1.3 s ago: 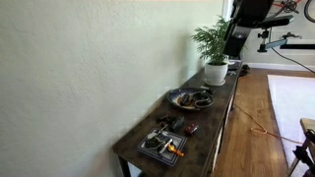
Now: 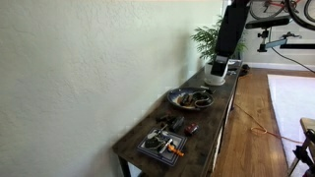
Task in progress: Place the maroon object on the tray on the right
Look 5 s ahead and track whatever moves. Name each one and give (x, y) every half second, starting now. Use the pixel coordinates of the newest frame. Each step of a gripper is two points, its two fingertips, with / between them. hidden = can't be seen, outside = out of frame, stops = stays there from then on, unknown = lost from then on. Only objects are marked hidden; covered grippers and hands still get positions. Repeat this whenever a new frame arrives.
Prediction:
gripper: (220, 59)/(215, 72) (216, 76)/(208, 89) (216, 79)/(208, 92) (215, 82)/(207, 95) (209, 97)/(199, 110) (208, 107)/(197, 118) (208, 108)/(196, 119) (207, 113)/(193, 122) (207, 116)/(190, 122) (206, 122)/(186, 126) (206, 125)/(186, 126)

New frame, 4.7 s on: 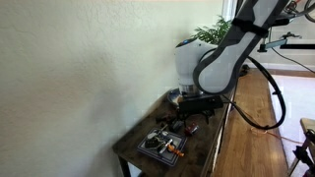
maroon bike light: (191, 129) (191, 129) (191, 129) (190, 129) (188, 128) (188, 122) (192, 108) (191, 98) (187, 95) (185, 97) (185, 99)
gripper: (206, 123)/(186, 126) (206, 126)/(185, 127) (200, 130)/(181, 128) (197, 133)/(182, 131) (192, 133)/(184, 131) (192, 129)/(184, 127) (196, 113)/(188, 111) (195, 103)/(187, 101) (191, 99)/(184, 97) (189, 101)/(183, 100) (189, 101)/(179, 99)

